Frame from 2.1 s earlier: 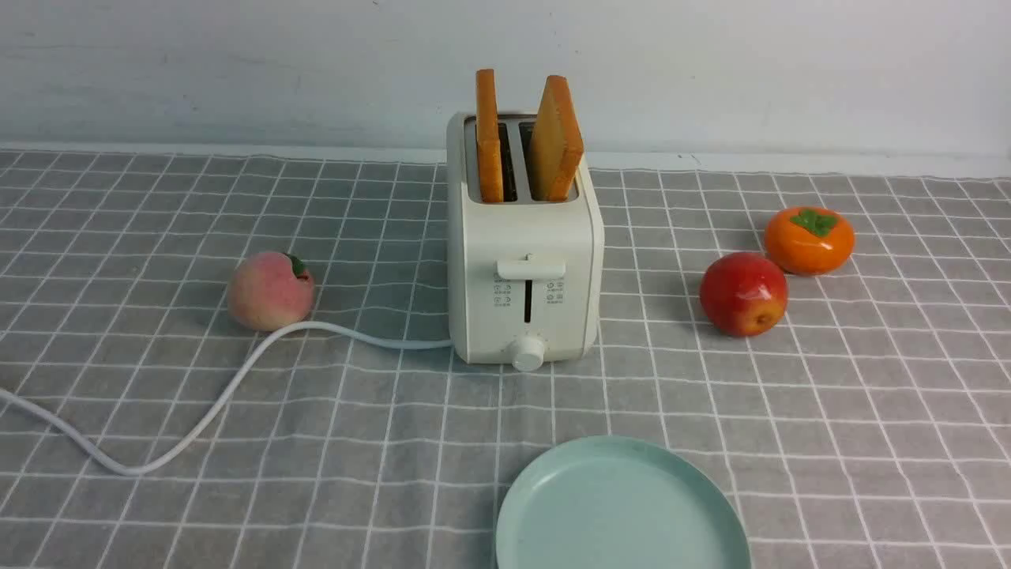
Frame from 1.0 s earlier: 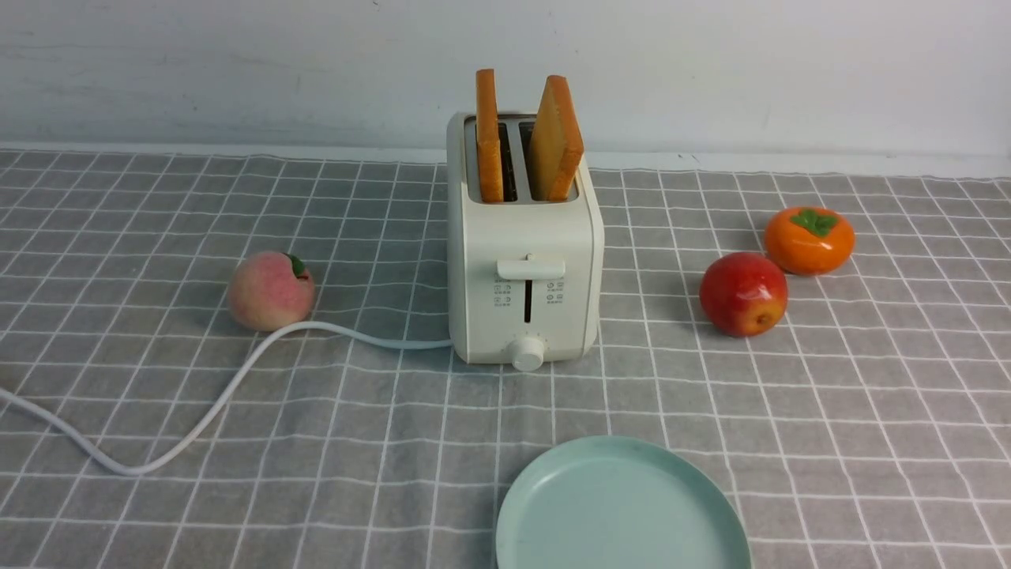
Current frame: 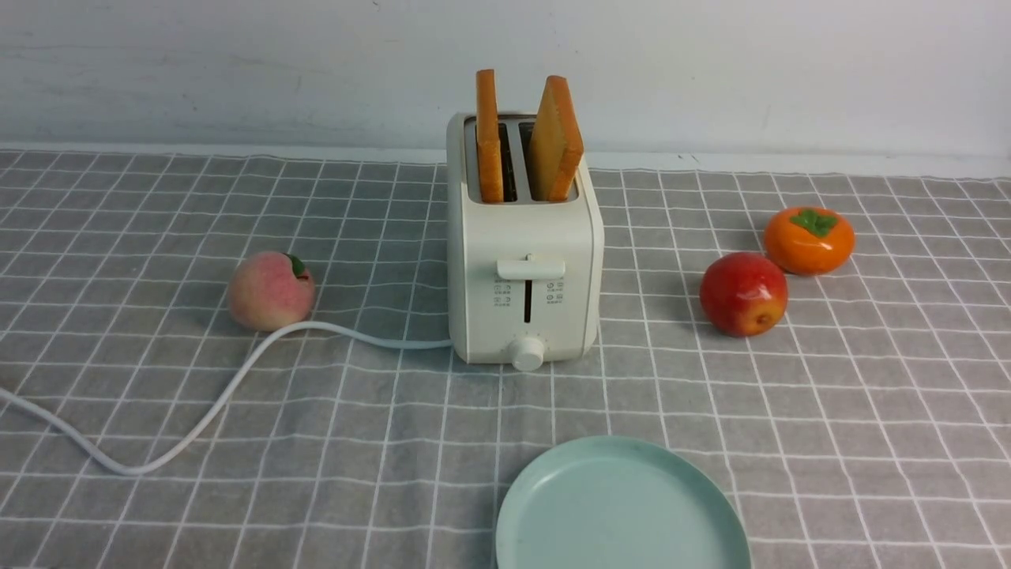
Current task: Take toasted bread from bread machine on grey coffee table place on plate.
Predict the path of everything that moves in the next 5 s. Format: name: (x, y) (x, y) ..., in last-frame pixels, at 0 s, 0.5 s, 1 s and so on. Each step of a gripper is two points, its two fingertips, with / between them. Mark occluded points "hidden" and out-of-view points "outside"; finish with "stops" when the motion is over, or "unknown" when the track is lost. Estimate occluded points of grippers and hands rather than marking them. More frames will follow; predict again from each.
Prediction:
toasted bread slice: (554, 144) (554, 144) (554, 144) (554, 144) (554, 144) (554, 144) (553, 144) (612, 67) (635, 262) (618, 512) (614, 525)
robot's left gripper: outside outside/(17, 514) outside outside/(33, 236) (194, 395)/(233, 396) (234, 378)/(271, 388) (234, 379)/(271, 388) (233, 389)/(271, 398) (250, 374)/(288, 380) (278, 342)/(314, 339) (280, 343)/(317, 343)
robot's right gripper: outside outside outside outside (873, 277)/(906, 283) (563, 109)/(606, 107) (535, 140)/(576, 147) (593, 35)/(606, 39) (748, 184)/(760, 187) (625, 494)/(636, 497) (634, 449)/(681, 450)

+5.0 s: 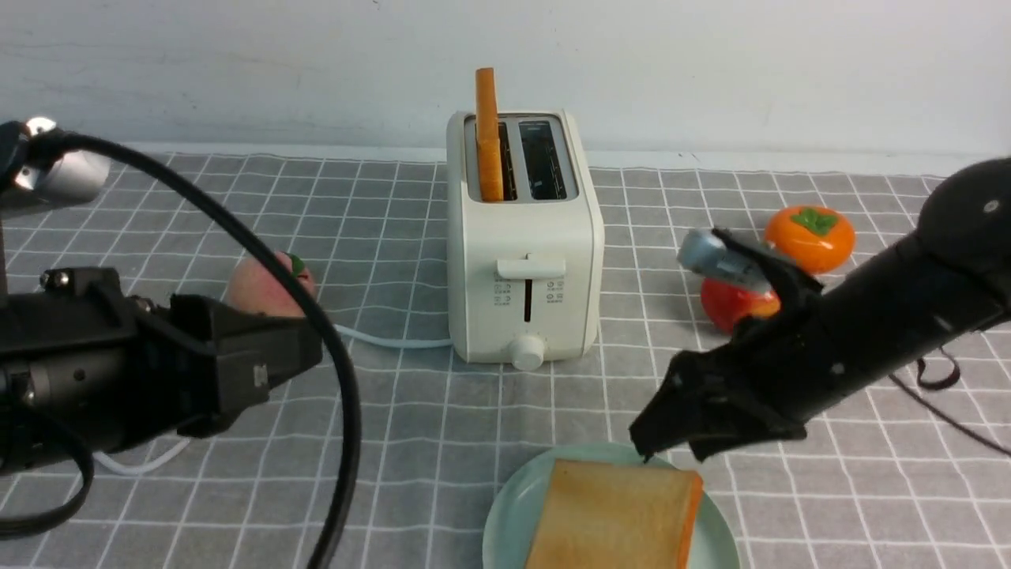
toasted bread slice: (490, 141) (490, 141) (490, 141) (487, 141) (467, 121) (501, 194) (620, 424) (601, 473) (587, 493) (577, 504) (564, 514)
robot's left gripper: (280, 343)/(317, 343) (401, 169)/(473, 162) (449, 87)/(514, 77) (473, 127)/(529, 118) (481, 54)/(491, 52) (476, 178)/(486, 180) (570, 379)/(577, 373) (581, 436)/(588, 432) (572, 448)/(580, 444) (506, 475)/(570, 447) (364, 442)/(430, 416)
robot's right gripper: (634, 449)/(681, 450) (749, 258)/(807, 235) (823, 321)/(888, 295) (830, 322)/(896, 295) (830, 322)/(897, 295) (829, 322)/(894, 296) (822, 313)/(888, 289) (822, 312)/(888, 288) (830, 314)/(897, 287) (852, 334)/(919, 303) (930, 429)/(995, 401)

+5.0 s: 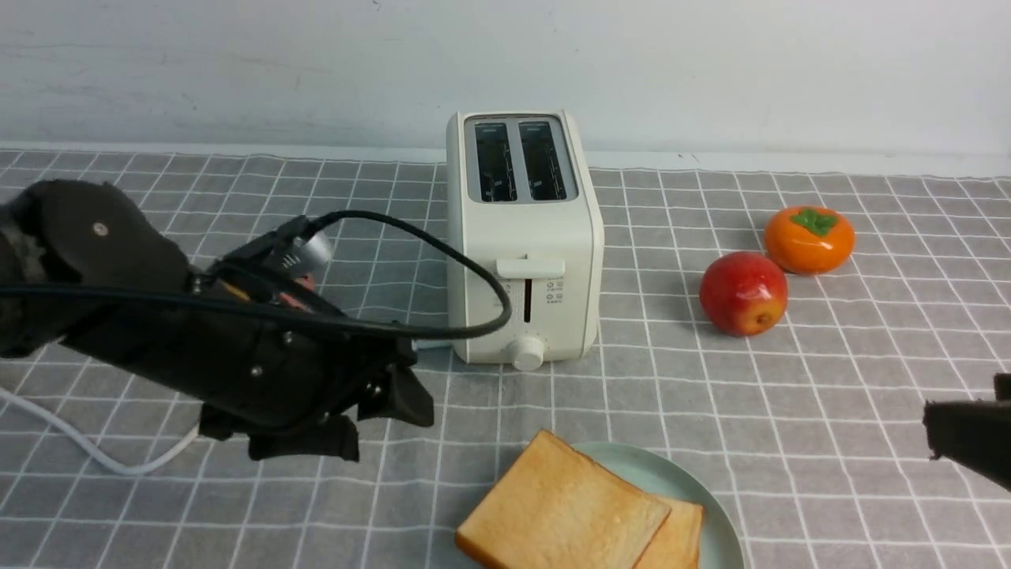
robot's left gripper: (364, 442)/(430, 416) (227, 509)/(244, 506) outside outside outside outside outside outside stops
robot's right gripper: (930, 429)/(995, 401) outside outside outside outside outside outside outside outside outside outside

